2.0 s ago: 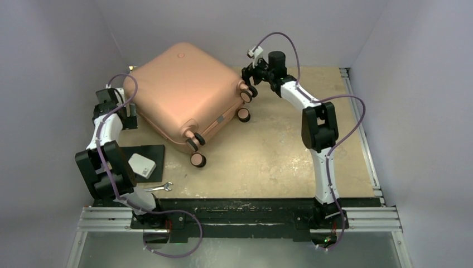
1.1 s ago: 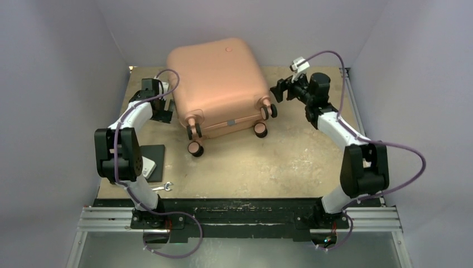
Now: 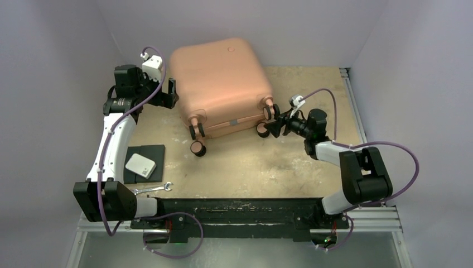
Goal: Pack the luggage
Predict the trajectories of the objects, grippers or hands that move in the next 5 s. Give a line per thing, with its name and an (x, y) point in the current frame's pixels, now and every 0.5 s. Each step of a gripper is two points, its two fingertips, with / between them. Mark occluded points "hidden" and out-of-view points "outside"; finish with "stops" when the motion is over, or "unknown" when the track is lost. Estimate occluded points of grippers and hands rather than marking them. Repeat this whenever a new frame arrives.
robot's left gripper: (157, 90)/(178, 97) (159, 89)/(180, 96) (173, 84)/(193, 96) (179, 85)/(199, 98) (191, 89)/(208, 106) (197, 93)/(213, 111) (199, 94)/(214, 113) (199, 90)/(215, 110) (203, 92)/(217, 112) (205, 93)/(218, 113) (207, 93)/(219, 114)
robot's right gripper: (264, 124)/(273, 117) (261, 120)/(267, 117) (260, 119)/(265, 116) (259, 120)/(264, 117) (262, 116)/(265, 114) (265, 114)/(265, 113) (267, 113)/(276, 111) (274, 113)/(283, 110) (270, 116)/(277, 112) (268, 113)/(272, 111) (270, 111)/(270, 111)

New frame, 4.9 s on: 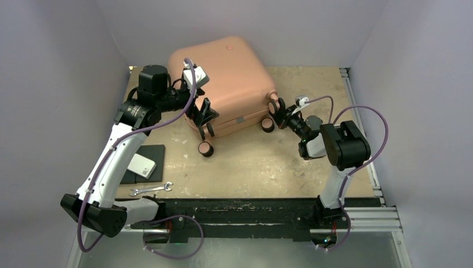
pink hard-shell suitcase: (222, 88) (222, 88) (222, 88) (222, 88) (218, 87) (215, 86) (218, 87) (219, 88) (218, 88) (212, 91) (209, 92)
robot's left gripper: (206, 93)/(219, 113) (217, 104)/(226, 127) (225, 127)/(231, 147) (217, 128)/(222, 142) (204, 128)/(207, 134) (187, 146)/(189, 150) (177, 152)/(179, 154) (174, 148)/(180, 157) (169, 113)/(185, 131) (174, 110)/(191, 127) (175, 108)/(192, 125)
robot's right gripper: (270, 111)/(270, 111) (271, 110)/(271, 110) (272, 110)/(272, 110) (272, 110)/(272, 110) (268, 110)/(268, 110) (268, 108)/(268, 108) (282, 99)/(282, 99) (285, 88)/(288, 87) (266, 86)/(269, 84) (257, 105)/(263, 98) (260, 121)/(268, 111)

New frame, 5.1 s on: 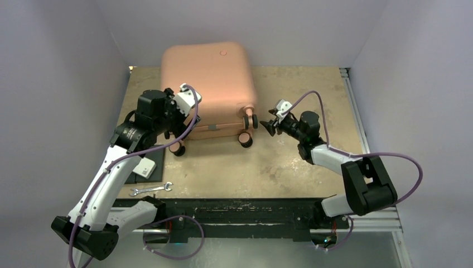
robot's left gripper: (175, 107)/(192, 124) (175, 105)/(193, 121) (176, 104)/(193, 121) (176, 104)/(193, 121) (177, 105)/(194, 122) (176, 108)/(193, 124) (157, 109)/(180, 121) (157, 119)/(173, 123) (159, 119)/(173, 124) (160, 119)/(172, 127) (161, 138)/(163, 139)
robot's right gripper: (259, 121)/(267, 111) (252, 125)/(260, 116) (254, 122)/(260, 116) (253, 118)/(255, 117) (253, 118)/(254, 117) (252, 115)/(252, 115) (254, 115)/(254, 115) (253, 115)/(253, 115) (253, 114)/(253, 114) (255, 107)/(255, 107) (259, 101)/(259, 101)

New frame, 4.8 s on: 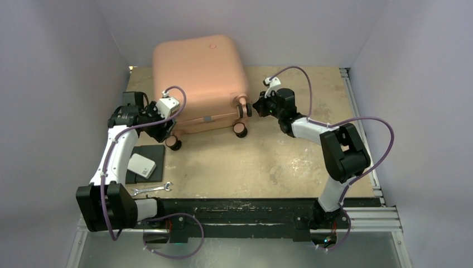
robot's left gripper: (158, 124)/(169, 134) (159, 138)/(159, 139) (132, 115)/(133, 115) (140, 96)/(147, 100) (161, 97)/(174, 109) (203, 100)/(212, 115) (221, 110)/(232, 125) (224, 111)/(240, 122) (228, 110)/(241, 117) (234, 104)/(236, 105) (232, 103)/(246, 112)
robot's right gripper: (256, 103)/(256, 103) (267, 97)/(267, 97) (256, 108)/(256, 108) (222, 126)/(222, 126) (228, 124)/(231, 119) (241, 130)/(246, 122) (244, 125)/(254, 116) (250, 120)/(260, 111) (249, 118)/(259, 110) (249, 120)/(259, 111) (246, 114)/(254, 105)

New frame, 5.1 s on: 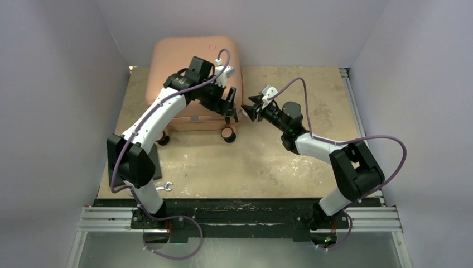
robot's left gripper: (218, 106)/(233, 113) (200, 112)/(218, 120) (201, 107)/(218, 117) (212, 107)/(229, 121) (214, 113)/(231, 125) (216, 116)/(227, 123) (216, 115)/(225, 118) (214, 117)/(228, 125) (209, 121)/(226, 128) (211, 121)/(221, 125) (212, 120)/(221, 125)
robot's right gripper: (241, 105)/(248, 98) (226, 114)/(230, 108) (226, 130)/(227, 122) (256, 117)/(261, 107) (258, 117)/(263, 107) (256, 123)/(261, 112) (240, 130)/(244, 116) (233, 123)/(238, 112) (230, 124)/(236, 114) (237, 121)/(244, 112) (236, 116)/(242, 106)

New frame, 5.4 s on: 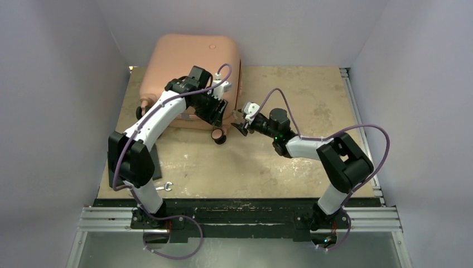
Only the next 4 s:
robot's right gripper: (231, 123)/(237, 111) (236, 120)/(243, 111) (231, 118)/(237, 110) (231, 119)/(237, 111) (232, 119)/(238, 110) (236, 121)/(243, 112) (233, 120)/(241, 111) (236, 113)/(242, 107) (236, 111)/(237, 110)

